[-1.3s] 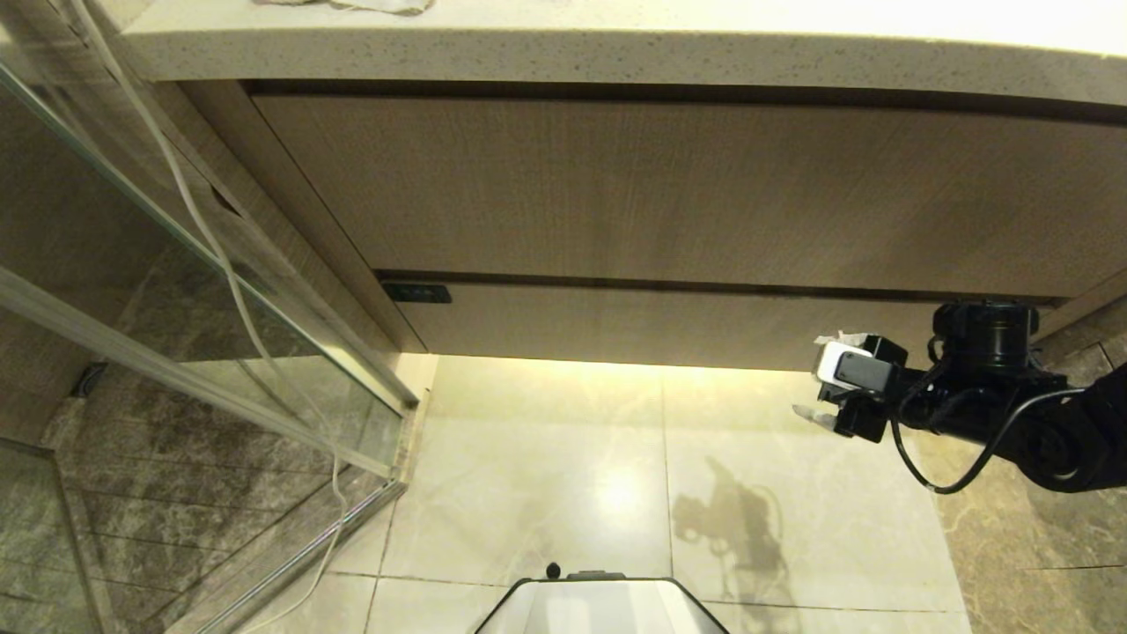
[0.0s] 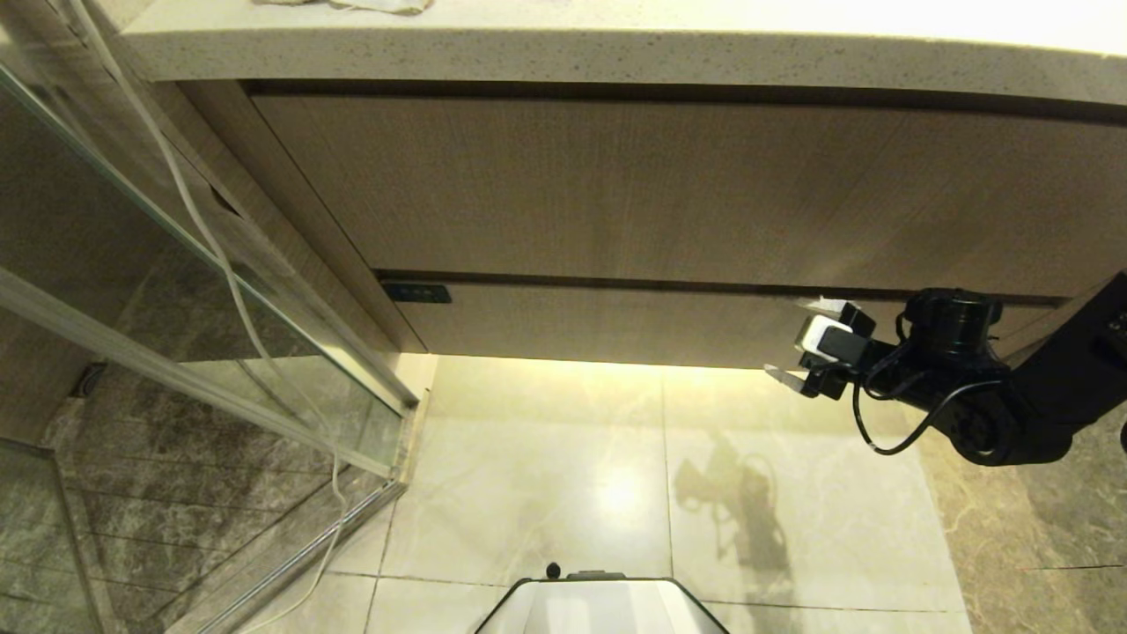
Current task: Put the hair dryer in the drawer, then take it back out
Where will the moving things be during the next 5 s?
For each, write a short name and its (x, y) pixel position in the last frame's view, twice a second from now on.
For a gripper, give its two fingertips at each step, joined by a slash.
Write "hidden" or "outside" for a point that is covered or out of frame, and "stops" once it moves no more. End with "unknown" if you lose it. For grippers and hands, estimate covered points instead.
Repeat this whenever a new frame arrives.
robot's right gripper: (768, 368)/(799, 305) (761, 354)/(793, 292) (756, 346)/(790, 287) (756, 353)/(789, 294) (760, 364)/(792, 307) (768, 393)/(796, 336) (769, 387)/(798, 329) (775, 394)/(804, 330) (773, 374)/(805, 310) (762, 359)/(794, 297) (759, 359)/(791, 298)

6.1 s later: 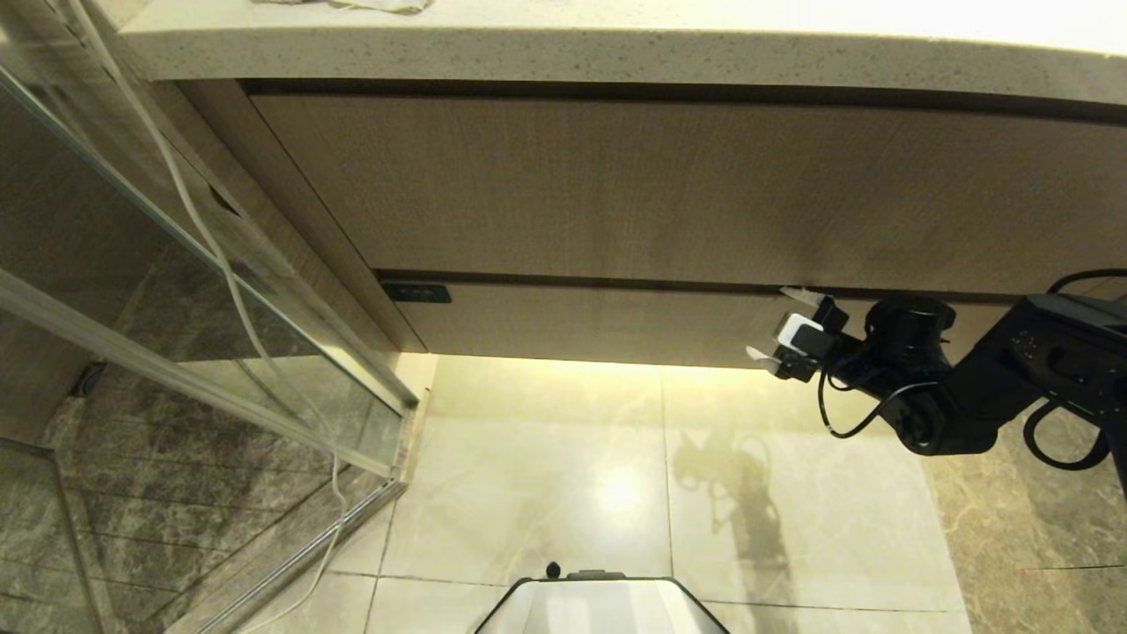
wooden vanity drawer: (708, 328) (708, 332) (708, 336) (708, 340) (707, 349) (706, 358) (704, 368) (703, 378) (703, 381) (703, 385) (703, 398)
white hair dryer: hidden hidden hidden hidden hidden hidden (884, 329) (889, 346) (890, 349) (892, 352) (897, 363)
robot's right gripper: (751, 354)/(784, 297) (755, 376)/(783, 319) (766, 382)/(792, 325) (770, 393)/(795, 335) (775, 405)/(799, 345) (775, 403)/(799, 343) (811, 433)/(834, 370) (829, 407)/(856, 340) (879, 430)/(919, 373) (916, 432)/(935, 412) (957, 454)/(959, 453)

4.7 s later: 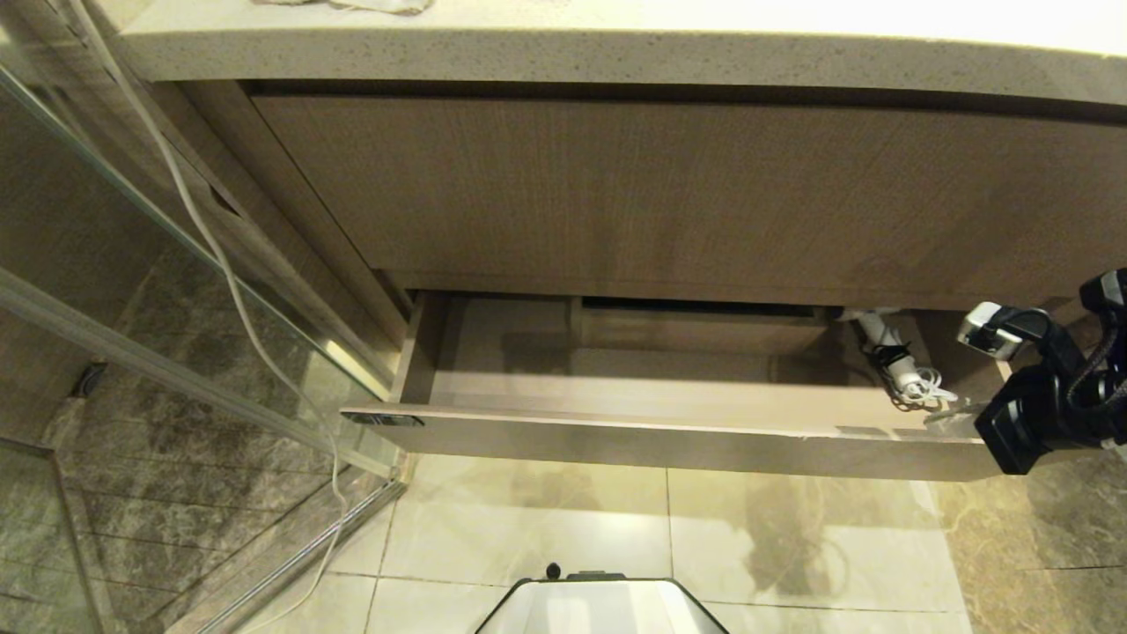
wooden vanity drawer: (703, 389) (704, 401) (704, 415) (704, 431) (704, 447) stops
white hair dryer: (894, 354) (898, 368) (902, 385) (907, 404) (911, 423) (912, 428) (912, 428) (914, 426) (916, 423) stops
robot's right gripper: (927, 426)/(928, 425) (980, 466)/(982, 465) (1118, 531)/(1122, 530) (1087, 497)/(1090, 497) (997, 473)/(1058, 470) (951, 463)/(1023, 463) (884, 432)/(941, 430) (870, 431)/(923, 423) (874, 430)/(927, 422) (873, 423)/(925, 414) (881, 425)/(914, 419)

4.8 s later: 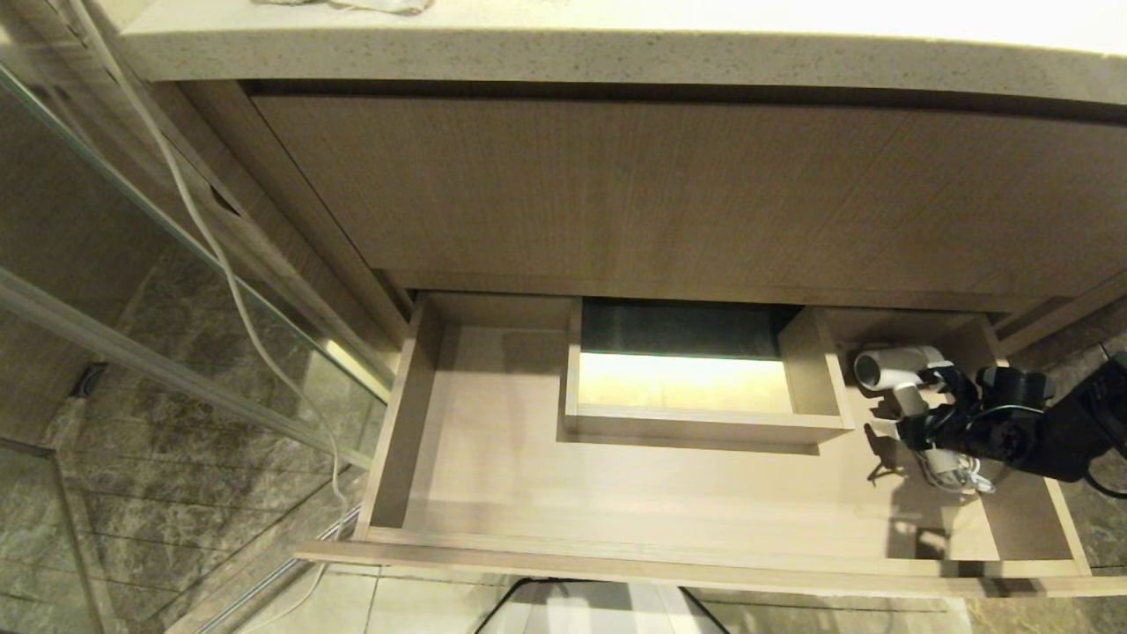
white hair dryer: (916, 412) (916, 414) (927, 409) (947, 413) (975, 421) (973, 428) (937, 441) (903, 453) stops
robot's right gripper: (874, 425)/(921, 417) (887, 422)/(911, 418) (903, 408)/(928, 403) (921, 409)/(946, 405) (951, 408)/(978, 403) (992, 418)/(1010, 413) (1055, 435)/(1057, 434) (1072, 441)/(1074, 440) (1042, 445)/(1044, 445) (989, 481)/(1012, 459) (937, 502)/(959, 464)

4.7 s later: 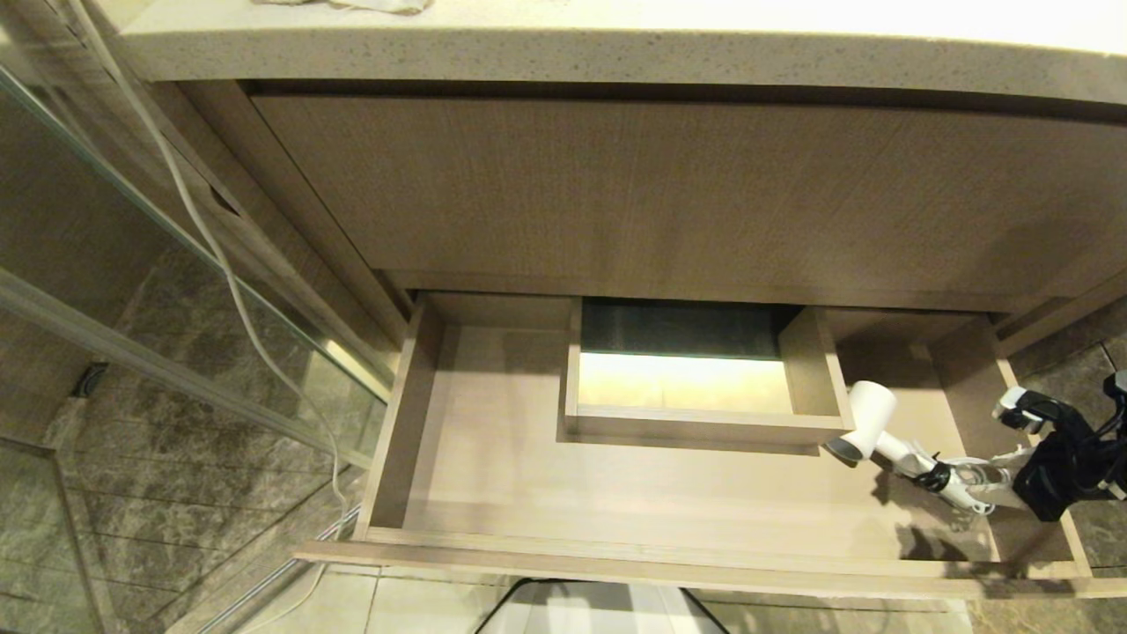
white hair dryer: (903, 453) (903, 453) (903, 453) (903, 453) (903, 453) (904, 450) (907, 444) (910, 437) (927, 421) (952, 410) (978, 405)
robot's right gripper: (968, 493)/(991, 464) (924, 492)/(945, 450) (908, 496)/(923, 448) (898, 479)/(915, 431) (897, 478)/(914, 429) (901, 485)/(921, 436) (898, 476)/(918, 429) (898, 465)/(910, 440) (922, 445)/(933, 423) (944, 439)/(955, 416) (971, 439)/(982, 415)

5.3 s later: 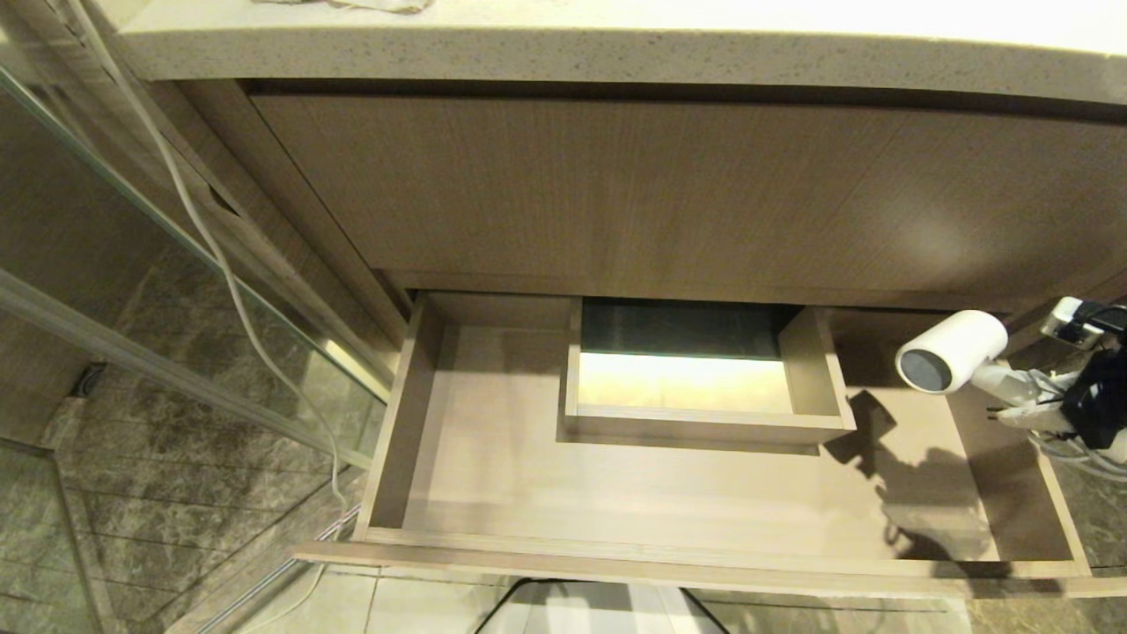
wooden vanity drawer: (704, 451) (704, 451) (704, 451) (704, 451) (704, 451) (703, 452) (698, 459) (692, 469) (686, 476) stops
white hair dryer: (1006, 382) (1048, 361) (1091, 351) (1120, 345) hidden hidden hidden hidden hidden hidden hidden
robot's right gripper: (997, 420)/(1014, 397) (1049, 415)/(1075, 389) outside outside outside outside outside outside outside outside outside

